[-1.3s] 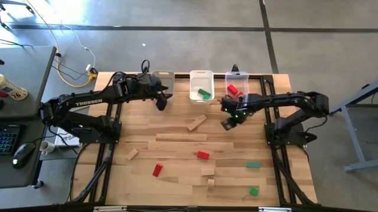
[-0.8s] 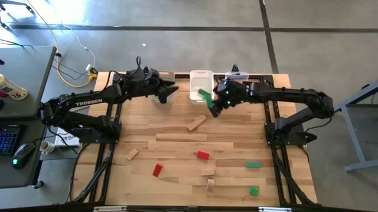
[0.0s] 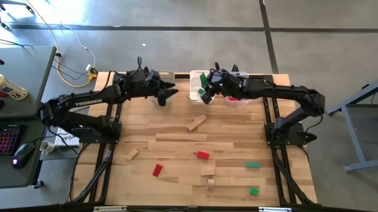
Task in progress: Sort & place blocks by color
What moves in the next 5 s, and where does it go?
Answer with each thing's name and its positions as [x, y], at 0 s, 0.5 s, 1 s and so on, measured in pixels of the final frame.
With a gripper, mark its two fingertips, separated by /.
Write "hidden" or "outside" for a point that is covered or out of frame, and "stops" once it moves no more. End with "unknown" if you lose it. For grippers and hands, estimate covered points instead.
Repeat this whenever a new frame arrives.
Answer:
green rectangular block: [204, 81] [200, 85] [197, 90] [193, 94] stops
short wooden block: [132, 154] [132, 154] [132, 154] [132, 154] hidden hidden hidden hidden hidden hidden [156, 101]
robot's left gripper: [175, 85]/[178, 90] [159, 99]/[164, 103] [145, 118]/[151, 122] [137, 132]/[143, 137] [129, 142]/[135, 147] [126, 149]/[132, 154] [128, 152]/[134, 157] [129, 152]/[133, 157] [135, 148]/[138, 150] [147, 126]/[150, 128] [158, 104]/[161, 106]
robot's right gripper: [202, 85]/[205, 82] [201, 94]/[204, 92] [202, 92]/[206, 89] [198, 87]/[203, 83] [195, 80]/[200, 76] [195, 81]/[201, 76] [196, 81]/[201, 76] [196, 81]/[201, 77] [194, 86]/[199, 81] [190, 97]/[194, 91] [189, 108]/[193, 102]

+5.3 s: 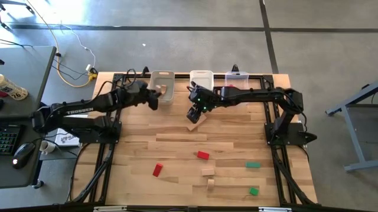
short wooden block: [159, 90] hidden hidden hidden [169, 96] stops
robot's left gripper: [158, 91]/[160, 93] [159, 85]/[162, 87] [161, 86]/[165, 88] [162, 86]/[167, 90] [164, 86]/[168, 90] [157, 90]/[162, 94] [149, 108]/[153, 112] [146, 120]/[150, 125] [145, 123]/[149, 128] [145, 122]/[150, 127] [146, 115]/[151, 121]
robot's right gripper: [188, 113]/[193, 107] [188, 118]/[193, 112] [192, 125]/[197, 119] [192, 127]/[198, 121] [196, 136]/[201, 130] [198, 145]/[202, 137] [201, 153]/[205, 144] [203, 158]/[204, 148] [202, 160]/[204, 151] [203, 159]/[205, 153] [203, 153]/[205, 150]

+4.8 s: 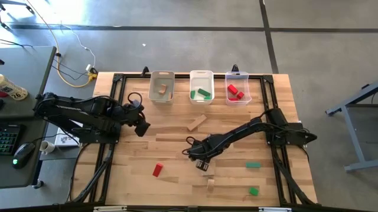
robot's left gripper: [145, 119]/[150, 125] [146, 112]/[151, 118] [155, 105]/[159, 113] [165, 105]/[168, 113] [176, 103]/[179, 110] [182, 104]/[185, 112] [186, 104]/[189, 111] [190, 105]/[193, 112] [191, 111]/[194, 117] [193, 110]/[196, 117] [192, 118]/[196, 124]
robot's right gripper: [204, 156]/[206, 153] [202, 145]/[204, 142] [206, 121]/[209, 118] [215, 112]/[219, 110] [218, 103]/[221, 100] [223, 93]/[225, 90] [233, 93]/[236, 90] [234, 89]/[238, 88] stops

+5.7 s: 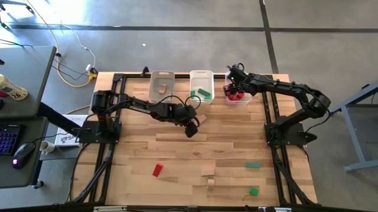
long wooden block: [197, 122] [197, 122] [198, 123] [194, 113] [180, 84] [167, 80] [166, 85] [165, 86] hidden hidden hidden
robot's left gripper: [191, 119]/[195, 125] [192, 123]/[195, 129] [192, 124]/[193, 127] [187, 114]/[189, 117] [176, 87]/[178, 90] [159, 83]/[162, 85] [160, 89]/[163, 91] [160, 90]/[165, 93] [162, 86]/[168, 90] [166, 85]/[172, 90] [172, 97]/[176, 103]
robot's right gripper: [232, 88]/[239, 86] [231, 88]/[239, 86] [229, 90]/[237, 88] [230, 91]/[238, 89] [230, 88]/[237, 86] [225, 96]/[232, 93] [220, 111]/[226, 107] [221, 125]/[226, 120] [229, 145]/[232, 139] [245, 160]/[247, 152] [250, 165]/[250, 156]

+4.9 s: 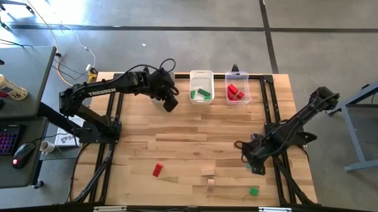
long green block: [253, 165] hidden hidden hidden hidden hidden [209, 134] [203, 112] [208, 90] [208, 89] [202, 94]
robot's left gripper: [171, 94]/[175, 100] [173, 101]/[177, 108] stops
robot's right gripper: [250, 164]/[250, 155] [251, 169]/[251, 159] [254, 170]/[253, 160] [252, 167]/[251, 163] [247, 166]/[248, 163] [228, 158]/[229, 156] [209, 144]/[210, 142] [198, 116]/[199, 114] [204, 89]/[206, 88] stops

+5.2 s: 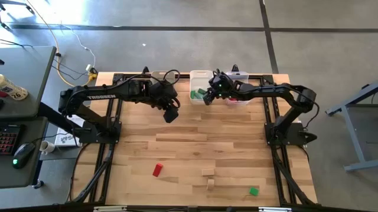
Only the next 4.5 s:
robot's right gripper: [202, 94]/[207, 90] [199, 100]/[202, 95] [199, 138]/[198, 130] [206, 162]/[206, 154] [209, 173]/[208, 165] [210, 176]/[209, 168] [210, 176]/[209, 168] [210, 177]/[209, 169] [210, 176]/[209, 169] [208, 174]/[207, 170]

